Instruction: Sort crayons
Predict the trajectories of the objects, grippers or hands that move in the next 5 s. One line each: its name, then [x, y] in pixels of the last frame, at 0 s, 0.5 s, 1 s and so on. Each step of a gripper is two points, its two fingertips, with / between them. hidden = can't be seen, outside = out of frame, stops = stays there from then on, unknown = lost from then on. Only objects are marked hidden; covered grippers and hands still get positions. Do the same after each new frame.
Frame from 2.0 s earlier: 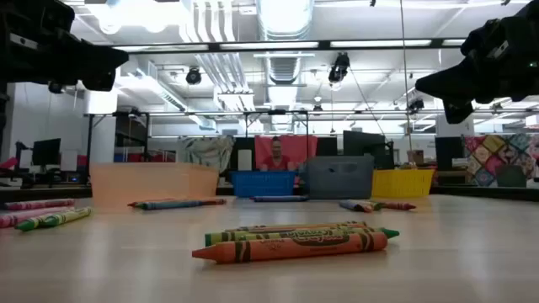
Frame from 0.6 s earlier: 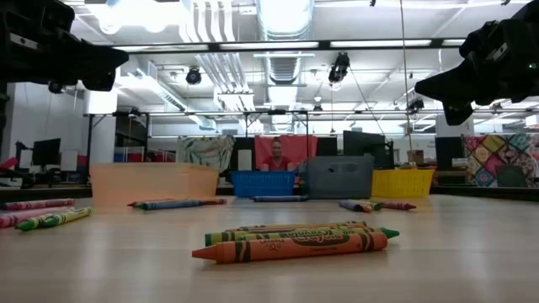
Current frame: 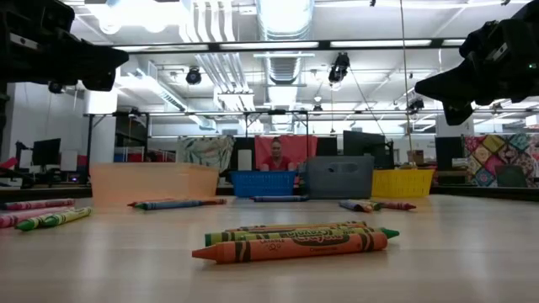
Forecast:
robot's left gripper: [126, 58]/[126, 58] [126, 57]/[126, 57] outside outside [189, 25]/[189, 25] [219, 79]/[219, 79] [253, 102]/[253, 102] [250, 68]/[250, 68] [242, 47]/[242, 47] [237, 54]/[237, 54] [228, 23]/[228, 23]
robot's right gripper: [417, 104]/[416, 105] [417, 104]/[416, 105] [410, 75]/[410, 76] [400, 113]/[401, 114] [412, 138]/[412, 138] [398, 136]/[398, 137] [378, 127]/[378, 128] [386, 147]/[387, 148] [384, 176]/[385, 177] [381, 200]/[387, 199] [387, 211]/[390, 210]

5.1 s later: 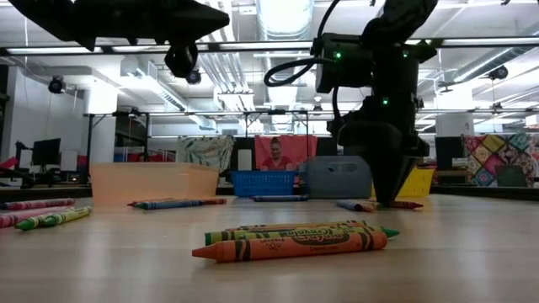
red crayon: [394, 205] [380, 183] [332, 122] hidden hidden hidden hidden hidden hidden hidden hidden
blue crayon: [349, 205] [311, 205] [281, 206] [257, 207] [244, 207] stops
robot's left gripper: [226, 19]/[226, 19] [226, 21]/[226, 21] [216, 43]/[216, 43] [220, 47]/[220, 47] [223, 56]/[223, 56] [223, 58]/[223, 58] [222, 68]/[222, 68] [207, 86]/[207, 86] [201, 104]/[201, 104] [178, 144]/[178, 144] [175, 162]/[175, 162]
robot's right gripper: [386, 212]/[387, 212] [376, 183]/[376, 183] [322, 117]/[323, 117] [323, 155]/[323, 156] [321, 160]/[322, 160] [317, 150]/[323, 152] [318, 102]/[322, 107] [351, 55]/[349, 65] [384, 73]/[380, 82] [385, 92]/[381, 99] [369, 83]/[366, 90]

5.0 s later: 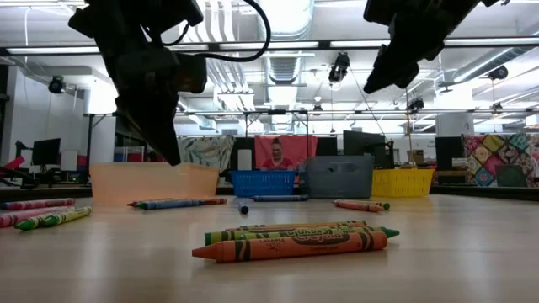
blue crayon: [174, 204] [174, 204] [174, 204] [174, 204] [176, 204] [177, 205] [178, 205] [178, 205] [178, 205] [181, 205] [190, 181]
robot's left gripper: [175, 162]/[175, 162] [182, 161]/[183, 160] [178, 184]/[180, 184] [177, 194]/[179, 195] [174, 196]/[176, 198] [174, 202]/[177, 204] [173, 204]/[175, 206] [173, 204]/[175, 206] [173, 206]/[175, 207] [174, 208]/[174, 208] [186, 184]/[186, 184]
robot's right gripper: [369, 83]/[366, 90] [364, 94]/[361, 100] [360, 89]/[356, 95] stops

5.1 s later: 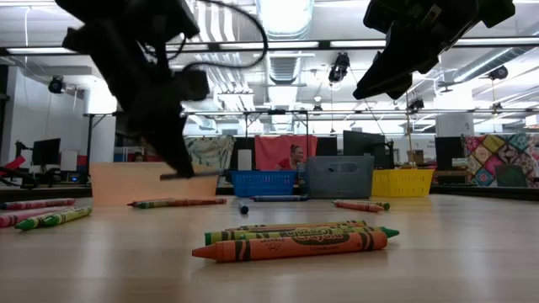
blue crayon: [192, 175] [194, 109] [168, 125] hidden hidden hidden hidden hidden hidden hidden hidden
robot's left gripper: [190, 172]/[190, 172] [188, 109]/[188, 109] [167, 127]/[167, 127] [160, 162]/[160, 162] [154, 178]/[157, 178] [173, 146]/[177, 146] [179, 99]/[182, 94] [153, 105]/[153, 99] [131, 143]/[131, 141] [133, 151]/[133, 151] [43, 163]/[45, 164]
robot's right gripper: [359, 88]/[356, 95] [357, 86]/[354, 93] [347, 68]/[344, 76] [338, 76]/[340, 80] [339, 85]/[341, 89] [339, 82]/[341, 87] [340, 77]/[341, 83] [342, 80]/[344, 85] [359, 92]/[361, 98] stops

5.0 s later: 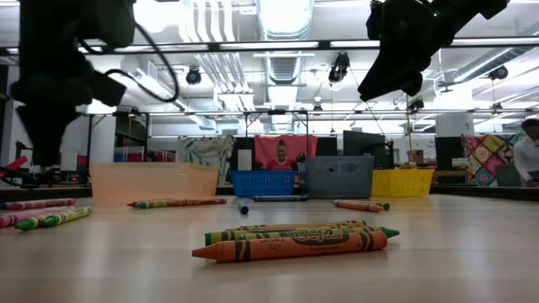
orange crayon: [198, 202] [198, 202] [198, 202] [198, 202] [198, 202] [198, 202] [198, 202] [199, 202] [200, 202] [201, 202] [213, 203]
robot's left gripper: [43, 163]/[45, 164] [106, 156]/[110, 152] [173, 128]/[174, 124] [168, 156]/[168, 155] [172, 155]/[174, 154] [164, 166]/[166, 165] [161, 191]/[163, 191] [157, 198]/[158, 201] [156, 194]/[157, 198] [155, 205]/[157, 209] [154, 209]/[154, 210]

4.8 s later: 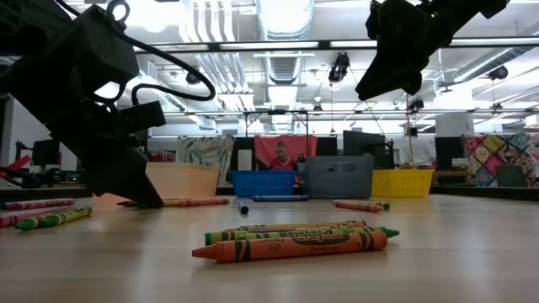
blue crayon: [243, 207] [243, 207] [256, 207] stops
green crayon: [160, 203] [162, 203] [177, 160] [212, 75] [230, 42] [243, 43] [257, 45] [261, 56] [263, 70] [259, 133] [253, 160]
orange crayon: [201, 202] [232, 205] [237, 205] stops
robot's left gripper: [155, 207]/[156, 210] [155, 206]/[155, 207] [168, 165]/[168, 165] [205, 61]/[205, 61] [223, 41]/[223, 41] [239, 46]/[239, 46] [257, 46]/[257, 46] [255, 49]/[257, 47] [231, 56]/[237, 52] [192, 42]/[198, 40] [185, 59]/[191, 59]
robot's right gripper: [358, 93]/[360, 98] [358, 93]/[360, 98] [352, 88]/[354, 93] [293, 77]/[294, 82] [266, 42]/[266, 49] [265, 26]/[265, 33] [264, 25]/[265, 33] [265, 27]/[265, 27] [264, 56]/[264, 56] [256, 126]/[257, 126] [250, 149]/[252, 150]

